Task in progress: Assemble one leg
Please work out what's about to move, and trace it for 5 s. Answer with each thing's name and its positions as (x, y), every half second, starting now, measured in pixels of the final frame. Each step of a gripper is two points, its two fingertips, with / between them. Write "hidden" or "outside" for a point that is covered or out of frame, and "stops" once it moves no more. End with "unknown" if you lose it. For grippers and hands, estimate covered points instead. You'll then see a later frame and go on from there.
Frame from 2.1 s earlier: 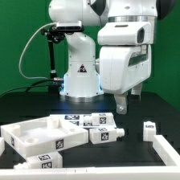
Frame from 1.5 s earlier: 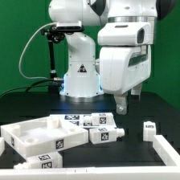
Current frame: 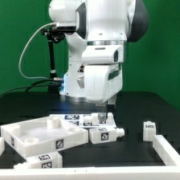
white table leg: (105, 135) (105, 135) (105, 135) (112, 126) (121, 112) (126, 113) (138, 117) (136, 120) (132, 122) stops
gripper: (104, 118)/(111, 112) (101, 124)/(107, 117) (101, 141)/(107, 132) (106, 136)/(110, 131) (118, 111)/(120, 109) (130, 110)/(132, 108) (139, 118)/(141, 116) (136, 120)/(137, 118) (131, 122)/(133, 119) (98, 102)/(102, 100) (79, 95)/(85, 93)

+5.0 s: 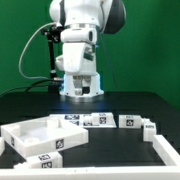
white square tabletop: (44, 136) (44, 136) (44, 136) (44, 136) (44, 136) (44, 136) (44, 136) (44, 136) (47, 135) (55, 134) (82, 140)
gripper: (79, 95)/(85, 93) (51, 92)/(64, 93) (48, 93)/(63, 94) (36, 112)/(55, 108) (34, 119)/(53, 113) (11, 121)/(33, 115) (4, 126)/(29, 119) (13, 142)/(37, 133) (16, 146)/(37, 137) (25, 142)/(28, 141) (49, 146)/(51, 146)

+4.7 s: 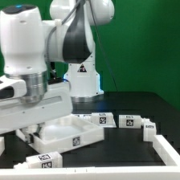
white square tabletop: (60, 134) (97, 144) (116, 149) (122, 150) (127, 151) (127, 153) stops
gripper: (30, 142)/(32, 141) (59, 150)/(61, 150) (79, 158)/(81, 158) (84, 159)/(86, 159) (84, 159)/(86, 159) (86, 159)/(89, 159) (84, 155)/(97, 155) (108, 125)/(139, 124) (120, 123)/(150, 124) (133, 109)/(161, 110) (146, 113)/(173, 117)

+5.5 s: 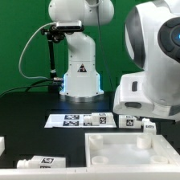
white table leg: (150, 131) hidden hidden hidden (151, 126) (148, 111) (145, 107) (146, 110) (162, 119) (161, 130) (163, 136)
gripper: (143, 119)/(171, 121) (142, 122)/(169, 124) (140, 124)/(167, 126) (136, 128)/(162, 130) (145, 125)/(157, 126) (139, 98)/(152, 97) (133, 99)/(147, 97) (134, 101)/(149, 99) (148, 104)/(163, 102) (151, 116)/(166, 115) (153, 123)/(167, 121)

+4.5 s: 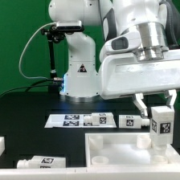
white table leg: (161, 130) (163, 136) (162, 139) (161, 141) (161, 144) stops
gripper: (151, 116)/(166, 115) (153, 123)/(167, 121) (151, 127)/(165, 126) (151, 132)/(165, 130) (142, 132)/(173, 128) (142, 133)/(176, 128) (153, 136)/(176, 133) (154, 135)/(170, 136) (158, 134)/(169, 138) (146, 131)/(178, 133) (139, 132)/(174, 128)

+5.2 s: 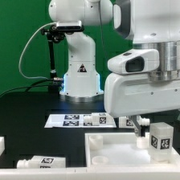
gripper: (143, 135)/(175, 130) (152, 133)/(168, 132) (154, 132)/(168, 134) (155, 131)/(166, 135) (150, 133)/outside (147, 139)/outside (154, 138)/(171, 138) (156, 137)/(169, 141) (157, 137)/(167, 142) (144, 138)/(178, 141) (147, 140)/(178, 136)

